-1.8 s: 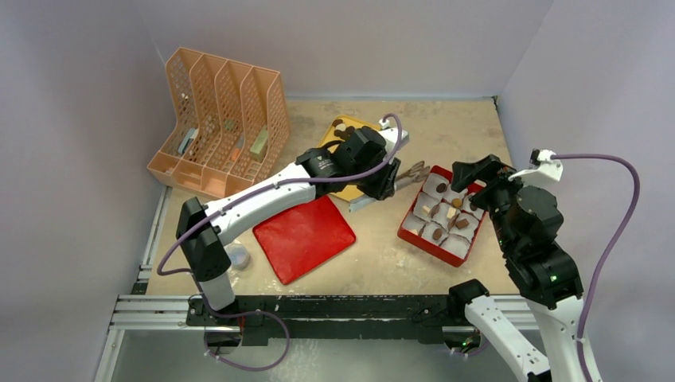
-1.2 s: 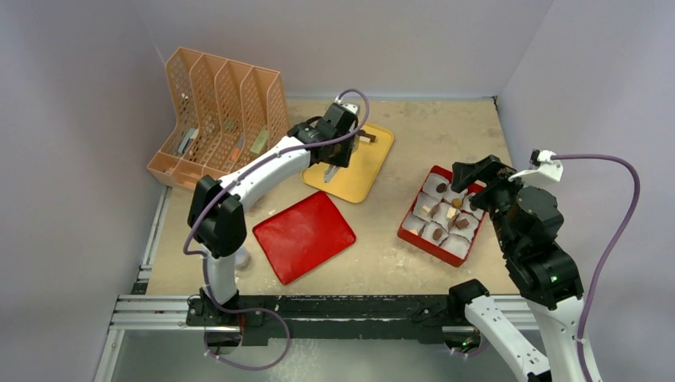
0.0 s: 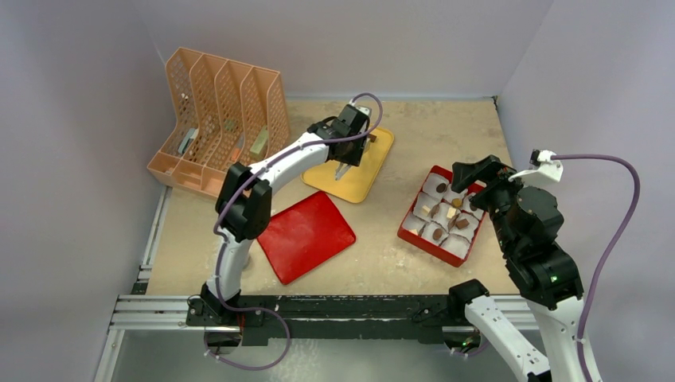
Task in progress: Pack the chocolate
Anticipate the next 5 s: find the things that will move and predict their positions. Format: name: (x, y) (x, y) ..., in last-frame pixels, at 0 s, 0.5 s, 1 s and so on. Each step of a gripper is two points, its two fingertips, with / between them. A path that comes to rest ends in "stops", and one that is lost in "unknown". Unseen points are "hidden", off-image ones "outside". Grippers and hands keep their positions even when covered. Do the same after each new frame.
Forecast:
metal tongs: (353, 156) (353, 156) (352, 155) (350, 154) (354, 162) (377, 176) (401, 206) (417, 228) (417, 237) stops
white chocolate piece: hidden hidden hidden hidden (373, 150) (406, 168) (434, 202) (452, 228) (449, 240) stops
robot's left gripper: (346, 158)/(356, 162) (345, 157)/(356, 160) (347, 156)/(355, 158) (346, 158)/(354, 160) (351, 162)/(358, 164) (374, 178)/(380, 180) (409, 217)/(414, 220) (413, 231)/(418, 234) (413, 239)/(419, 242) stops

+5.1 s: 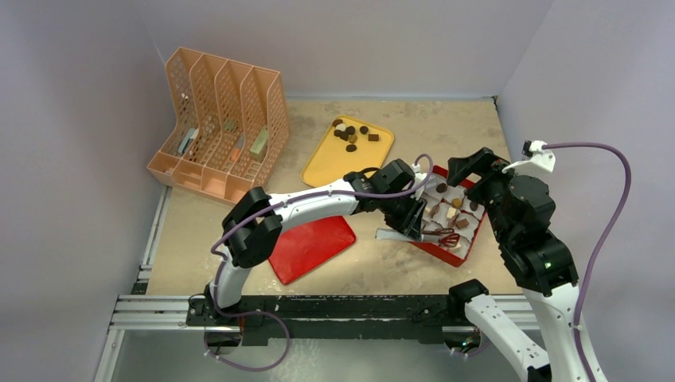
metal tongs: (418, 236) (399, 208) (381, 182) (387, 179) (393, 177) stops
robot's left gripper: (414, 237)/(420, 241) (415, 211)/(421, 215) (378, 183)/(386, 186) (378, 181)/(387, 184) (390, 176)/(399, 180) (386, 177)/(401, 183) (373, 160)/(392, 166) (344, 198)/(353, 203) (346, 230)/(353, 234) (346, 240)/(353, 244) (350, 244)/(356, 248)

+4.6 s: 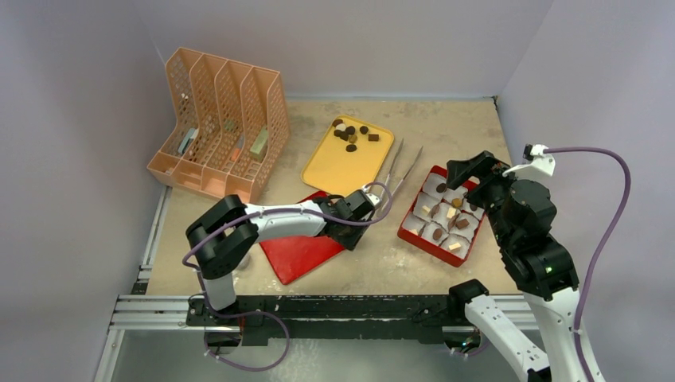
red square lid: (304, 236) (309, 243) (315, 249) (322, 252) (331, 253) (340, 251) (348, 248) (344, 236) (347, 221) (351, 216) (355, 213)
robot's left gripper: (348, 242)/(354, 246) (351, 245)/(354, 247) (353, 248)/(354, 249) (365, 238)/(366, 239) (367, 241)/(368, 242) (368, 239)/(369, 240) (371, 236)/(372, 236) (360, 208)/(364, 215) (315, 207)/(327, 228) (301, 209)/(316, 229) (299, 212)/(309, 224)
robot's right gripper: (451, 161)/(481, 174) (451, 161)/(481, 175) (452, 161)/(482, 175) (401, 174)/(425, 168) (380, 223)/(381, 186) (379, 237)/(370, 207) (374, 234)/(366, 210) (370, 219)/(370, 218) (372, 203)/(371, 200) (373, 201)/(373, 198) (376, 198)/(376, 195)

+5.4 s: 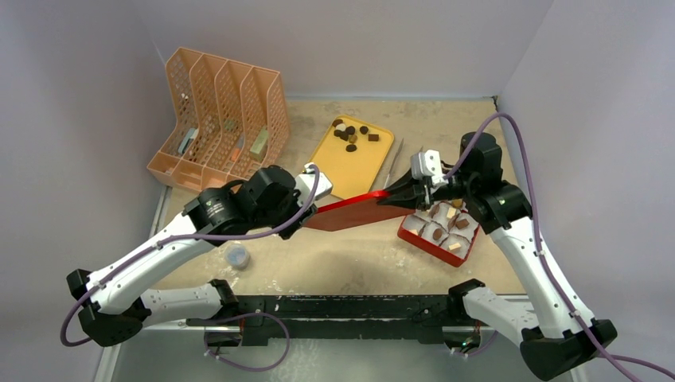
red square lid: (358, 211) (359, 214) (366, 208) (358, 220) (365, 217) (391, 189) (419, 171) (442, 180) (459, 210) stops
robot's left gripper: (295, 212)/(303, 223) (298, 216)/(302, 223) (311, 220)/(314, 225) (327, 216)/(330, 220) (351, 201)/(354, 203) (360, 159)/(363, 160) (389, 153)/(391, 152) (417, 173)/(418, 171) (430, 191)/(432, 190) (425, 192)/(427, 191) (423, 197)/(425, 196)
robot's right gripper: (377, 200)/(376, 198) (378, 199)/(377, 195) (378, 205)/(379, 177) (388, 168)/(411, 135) (420, 135)/(454, 119) (437, 119)/(468, 120) (443, 123)/(470, 128) (442, 124)/(466, 131) (448, 130)/(470, 137) stops

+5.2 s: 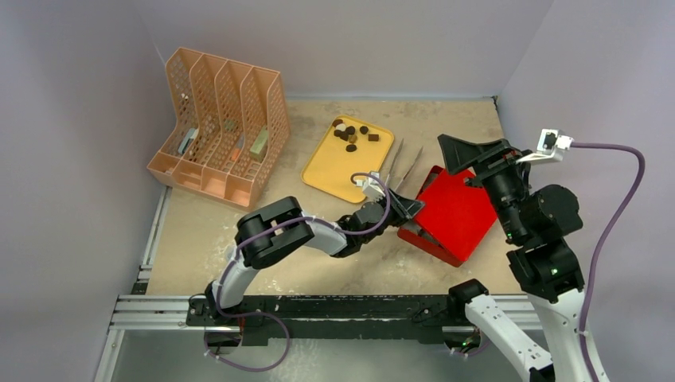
red square lid: (455, 214) (452, 219) (447, 229) (442, 221) (439, 219) (437, 220) (437, 221) (439, 219) (441, 217) stops
robot's left gripper: (420, 204)/(423, 202) (412, 211)/(417, 208) (404, 211)/(409, 209) (401, 207)/(404, 205) (400, 205)/(402, 204) (399, 206)/(402, 205) (394, 216)/(402, 213) (397, 215)/(405, 214) (397, 217)/(406, 216) (404, 213)/(411, 212) (406, 207)/(413, 206)
robot's right gripper: (442, 134)/(465, 141) (437, 137)/(461, 145) (428, 146)/(455, 157) (436, 159)/(464, 176) (450, 179)/(476, 202) (457, 206)/(477, 230) (459, 209)/(475, 230) (458, 204)/(477, 225) (465, 206)/(487, 231) (464, 205)/(485, 229) (464, 204)/(484, 225)

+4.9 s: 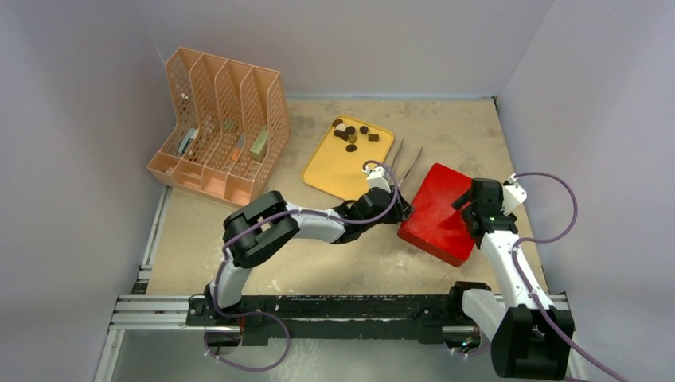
robot's left gripper: (405, 208)/(412, 208) (410, 202)/(418, 202) (408, 200)/(417, 200) (398, 179)/(412, 179) (402, 207)/(410, 208) (402, 213)/(409, 214) (403, 213)/(409, 214) (404, 213)/(410, 214) (404, 213)/(411, 214) (404, 213)/(411, 213) (395, 198)/(407, 200)
robot's right gripper: (464, 205)/(484, 226) (466, 202)/(488, 222) (489, 185)/(496, 191) (493, 189)/(493, 189) (493, 188)/(493, 188) (476, 158)/(476, 158) (442, 162)/(442, 162) (449, 139)/(449, 139) (435, 166)/(435, 166) (456, 167)/(456, 167) (460, 216)/(460, 216)

